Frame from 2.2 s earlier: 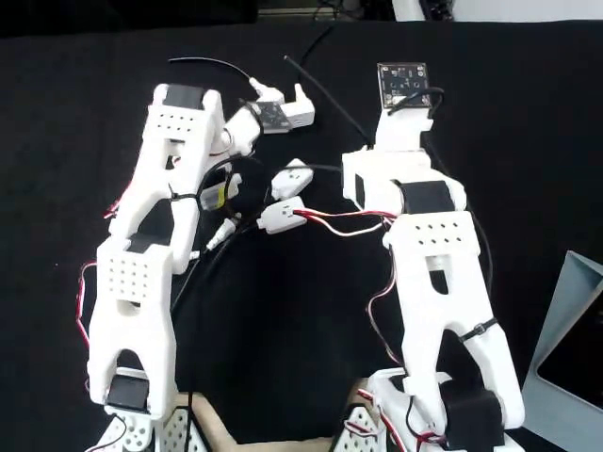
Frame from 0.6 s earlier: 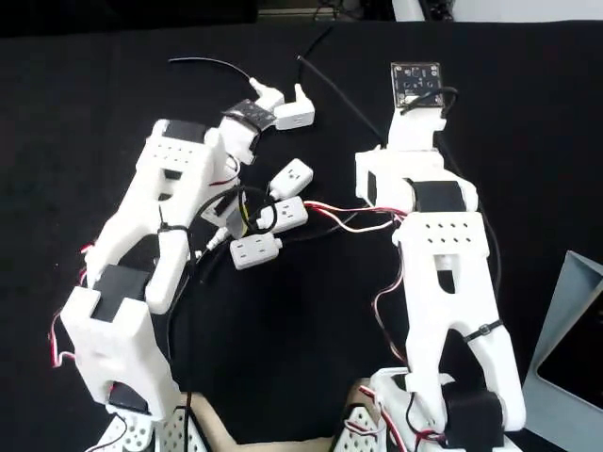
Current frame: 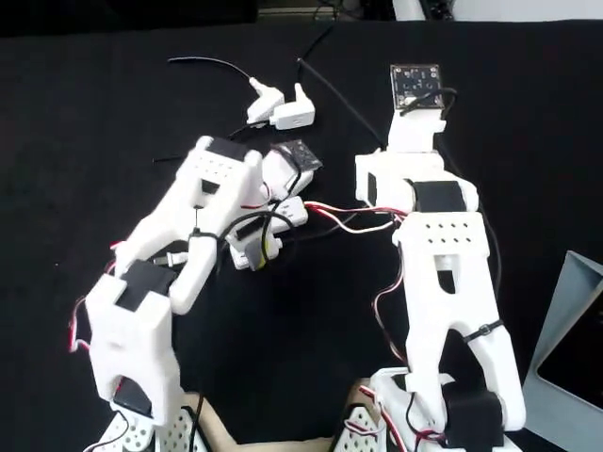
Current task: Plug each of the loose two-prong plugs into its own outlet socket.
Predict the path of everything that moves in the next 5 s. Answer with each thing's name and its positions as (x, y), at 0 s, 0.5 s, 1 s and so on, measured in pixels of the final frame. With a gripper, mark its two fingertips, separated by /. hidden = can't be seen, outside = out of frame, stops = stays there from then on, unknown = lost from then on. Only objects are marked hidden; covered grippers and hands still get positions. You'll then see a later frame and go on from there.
white two-prong plug with black cord: (387, 160) (387, 160) (355, 175) (315, 195) (269, 240) (256, 251) (256, 250) (257, 261) (259, 220) (261, 193) hidden
left gripper: (241, 246)/(255, 267) (253, 247)/(269, 268) (220, 226)/(233, 241) (175, 214)/(187, 222) (113, 269)/(124, 271) (107, 288)/(119, 289) (109, 292)/(122, 292) stops
right gripper: (381, 166)/(394, 164) (381, 166)/(394, 164) (349, 180)/(362, 176) (310, 200)/(321, 194) (265, 247)/(275, 238) (253, 257)/(263, 247) (253, 256)/(262, 247) (254, 266)/(264, 257) (256, 226)/(266, 217) (248, 185)/(257, 176) (223, 157)/(234, 149)

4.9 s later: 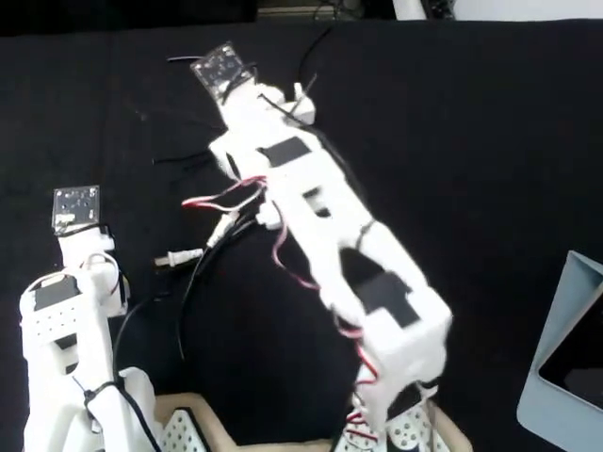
white two-prong plug with black cord: (223, 227) (221, 229) (220, 231) (218, 233) (217, 235) (216, 238) (215, 241) (212, 243) hidden hidden (289, 271)
white two-prong plug with black cord: (180, 257) (180, 257) (180, 258) (180, 258) (180, 264) (180, 269) (179, 274) (172, 274) stops
right gripper: (224, 152)/(235, 143) (219, 181)/(232, 171) (214, 210)/(230, 200) (209, 239)/(228, 228) (209, 239)/(226, 233) (209, 239)/(225, 237) (208, 238)/(222, 242) (205, 240)/(218, 245) (224, 218)/(236, 217) (256, 199)/(265, 189) (276, 254)/(286, 244)

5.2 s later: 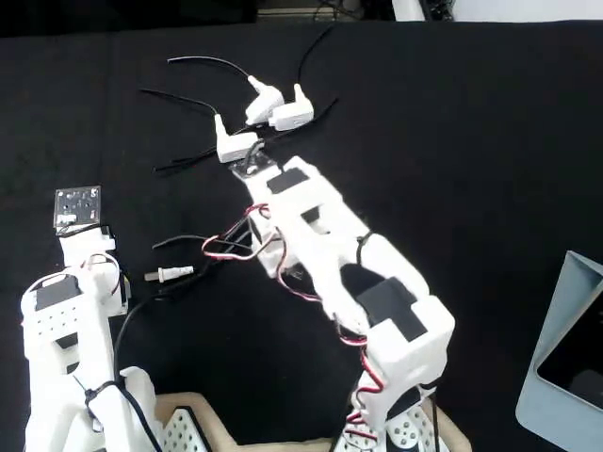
white two-prong plug with black cord: (289, 271) (288, 272) (287, 273) (286, 274) (293, 285) (298, 295) (299, 299) (288, 257) (272, 221) (257, 225) (251, 238)
left gripper: (110, 294)/(122, 294) (111, 294)/(123, 294) (111, 294)/(124, 294) (112, 295)/(124, 295) (112, 295)/(124, 295) (112, 295)/(124, 295) (112, 295)/(124, 295) (111, 294)/(124, 294) (98, 264)/(111, 264) (134, 222)/(157, 220) (184, 200)/(212, 199)
right gripper: (285, 277)/(294, 266) (284, 278)/(293, 266) (283, 279)/(292, 267) (282, 280)/(291, 268) (288, 291)/(297, 279) (293, 301)/(302, 290) (295, 305)/(304, 293) (283, 263)/(293, 252) (266, 226)/(277, 217) (250, 231)/(263, 223) (244, 244)/(257, 234)

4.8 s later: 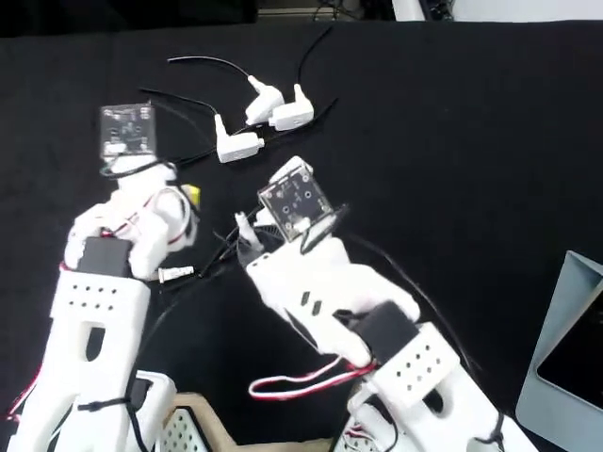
white outlet socket with black cord: (278, 216) (278, 216) (278, 216) (278, 216) (278, 216) (278, 216) (275, 216) (267, 241) (255, 264) (238, 257) (232, 250)
white two-prong plug with black cord: (249, 234) (253, 244) (254, 246) (303, 211) (334, 198) (365, 186) (383, 178) (383, 178) (383, 178) (380, 179) (355, 186)
white two-prong plug with black cord: (170, 274) hidden hidden hidden hidden hidden (171, 272) (163, 305) (155, 340) (161, 344) (155, 336)
left gripper: (163, 196)/(194, 192) (216, 206)/(239, 210) (211, 214)/(247, 221) (158, 191)/(198, 191) (199, 194)/(236, 204) (239, 197)/(274, 216) (263, 202)/(288, 225) (257, 231)/(277, 251) (246, 256)/(266, 274) (224, 245)/(247, 257) (193, 232)/(217, 242)
right gripper: (241, 240)/(255, 232) (249, 250)/(259, 236) (250, 252)/(260, 238) (296, 218)/(311, 210) (326, 204)/(342, 198) (357, 189)/(374, 185) (375, 180)/(393, 178) (375, 180)/(393, 178) (375, 180)/(393, 178) (371, 181)/(389, 179) (346, 189)/(364, 185)

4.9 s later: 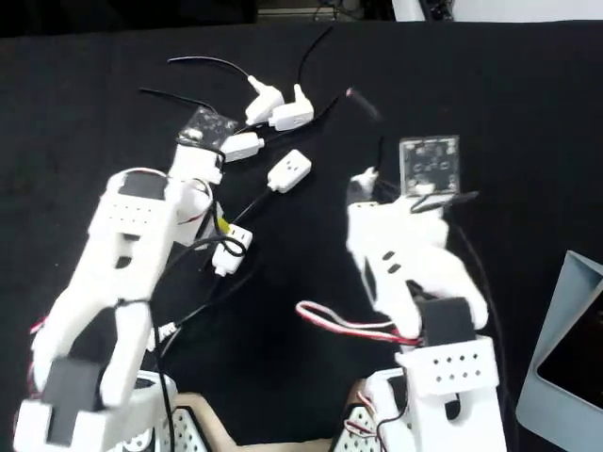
white two-prong plug with black cord: (365, 183) (317, 202) (269, 220) (238, 234) (234, 239) (234, 239) (235, 239) (238, 229) (234, 222) (235, 223) (236, 228)
white two-prong plug with black cord: (155, 336) (155, 336) (154, 336) (153, 336) (153, 336) (147, 328) (145, 326) (144, 324) (143, 323) (142, 319) (139, 317)
left gripper: (199, 229)/(223, 240) (168, 244)/(193, 249) (136, 259)/(162, 258) (118, 268)/(145, 264) (119, 270)/(146, 266) (120, 270)/(146, 266) (120, 270)/(146, 266) (120, 270)/(146, 266) (122, 273)/(148, 269) (122, 273)/(148, 269) (134, 249)/(162, 246)
right gripper: (355, 186)/(374, 182) (309, 205)/(325, 199) (262, 225)/(275, 217) (233, 238)/(244, 229) (228, 244)/(239, 234) (229, 244)/(240, 235) (229, 244)/(240, 234) (231, 234)/(243, 224) (228, 229)/(240, 218) (229, 230)/(241, 219) (231, 234)/(243, 223)

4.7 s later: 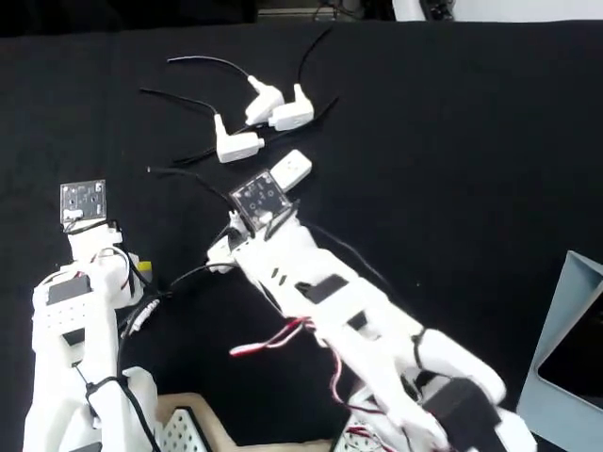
white two-prong plug with black cord: (237, 226) (236, 229) (242, 243) (245, 248) (245, 243) (244, 237) (244, 232) (242, 230) (241, 229) (238, 233) (236, 236)
left gripper: (122, 273)/(148, 269) (143, 232)/(171, 230) (185, 204)/(218, 205) (191, 202)/(238, 207) (163, 214)/(214, 215) (129, 227)/(180, 223) (102, 237)/(154, 229) stops
right gripper: (232, 233)/(244, 221) (230, 236)/(242, 224) (236, 250)/(248, 238) (237, 255)/(250, 242) (238, 249)/(250, 237) (238, 242)/(250, 231) (238, 236)/(251, 226) (237, 235)/(249, 224) (235, 234)/(247, 224) (234, 238)/(245, 227) (232, 241)/(243, 231)

